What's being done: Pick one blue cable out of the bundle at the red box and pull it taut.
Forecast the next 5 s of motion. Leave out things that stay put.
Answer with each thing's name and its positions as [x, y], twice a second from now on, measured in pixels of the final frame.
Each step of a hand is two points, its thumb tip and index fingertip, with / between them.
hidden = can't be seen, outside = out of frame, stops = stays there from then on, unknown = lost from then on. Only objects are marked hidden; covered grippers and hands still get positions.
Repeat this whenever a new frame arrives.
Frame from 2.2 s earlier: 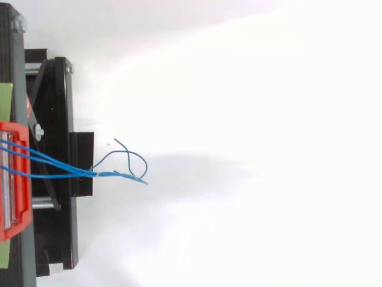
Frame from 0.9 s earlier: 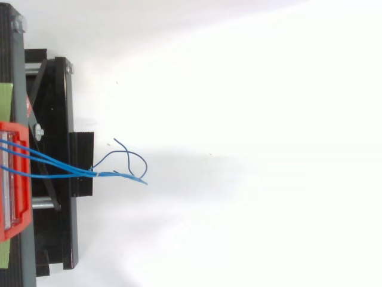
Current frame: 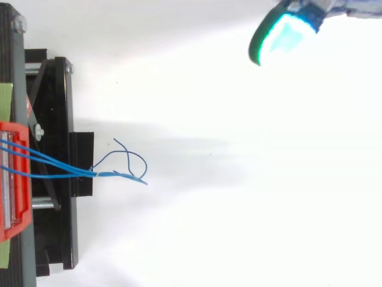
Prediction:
blue cable: [90, 175] [90, 175] [90, 175] [90, 175] [90, 175] [90, 175] [91, 175] [92, 176] [93, 178] [94, 185] [98, 191]
blue cable: [93, 173] [93, 173] [93, 173] [93, 173] [93, 173] [93, 173] [94, 173] [94, 174] [95, 176] [94, 184] [98, 191]
blue cable: [84, 171] [84, 171] [84, 171] [84, 171] [84, 171] [84, 171] [84, 172] [85, 172] [85, 174] [85, 181] [89, 187]
robot hand: [334, 93]/[276, 66] [286, 121]/[231, 91] [237, 149]/[186, 117] [185, 173]/[140, 142] [159, 170]/[121, 145] [130, 179]/[102, 157] [117, 187]/[95, 168] [110, 194]/[92, 177] [103, 203]/[88, 186] [99, 213]/[81, 192] [106, 219]/[89, 198]

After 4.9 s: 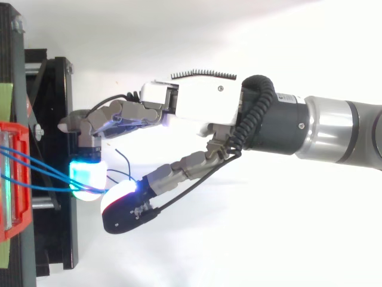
blue cable: [97, 191] [101, 193] [103, 192] [105, 191] [110, 188] [110, 188] [112, 188] stops
blue cable: [97, 190] [103, 193] [105, 193] [107, 193] [112, 193] stops
blue cable: [88, 187] [93, 189] [95, 189] [97, 188] [100, 187] stops
robot hand: [105, 217]/[88, 197] [112, 225]/[94, 201] [119, 226]/[101, 200] [127, 227]/[109, 199] [124, 220]/[117, 200] [125, 222]/[118, 200] [126, 227]/[119, 202] [119, 221]/[122, 200] [119, 220]/[122, 200] [122, 223]/[120, 200] [125, 228]/[119, 201]

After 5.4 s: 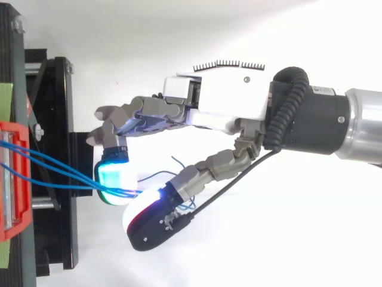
blue cable: [113, 193] [113, 194] [112, 193] [112, 193] [112, 193] [112, 193] [112, 195] [111, 201] [109, 213] [109, 212] [109, 209]
robot hand: [128, 232]/[118, 202] [123, 227]/[117, 203] [127, 227]/[118, 201] [128, 228]/[118, 200] [126, 226]/[118, 200] [123, 223]/[118, 201] [123, 222]/[118, 201] [133, 231]/[120, 201] [126, 224]/[121, 201] [125, 224]/[122, 201] [127, 227]/[123, 201]

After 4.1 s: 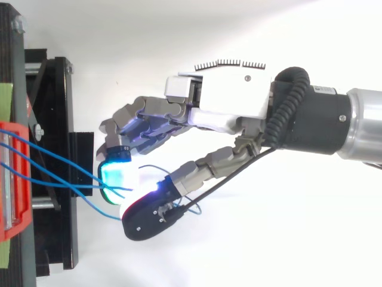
robot hand: [124, 222]/[121, 201] [126, 224]/[122, 201] [128, 226]/[123, 201] [130, 226]/[125, 200] [133, 226]/[127, 200] [130, 222]/[127, 200] [123, 215]/[127, 199] [121, 212]/[129, 199] stops

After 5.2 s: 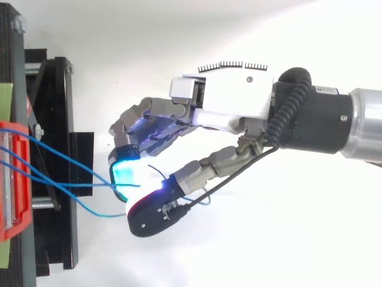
blue cable: [121, 185] [121, 185] [121, 184] [123, 183] [126, 181] [130, 180] [137, 145] [139, 145] [140, 144] [140, 147] [138, 151]
blue cable: [108, 216] [109, 218] [109, 215] [109, 214] [109, 213] [110, 216] [101, 207] [100, 198] [99, 188] [97, 186] [95, 188]
blue cable: [103, 180] [104, 181] [104, 180] [104, 181] [102, 183] [97, 187] [84, 189] [85, 179] [86, 170] [85, 173] [82, 183]
robot hand: [128, 219]/[132, 199] [138, 227]/[134, 199] [125, 208]/[134, 197] [124, 208]/[134, 197] [124, 208]/[135, 196] [128, 209]/[138, 193] [144, 170]/[158, 151] [151, 167]/[165, 149] [157, 164]/[172, 147] [158, 165]/[172, 149] [155, 169]/[168, 152]

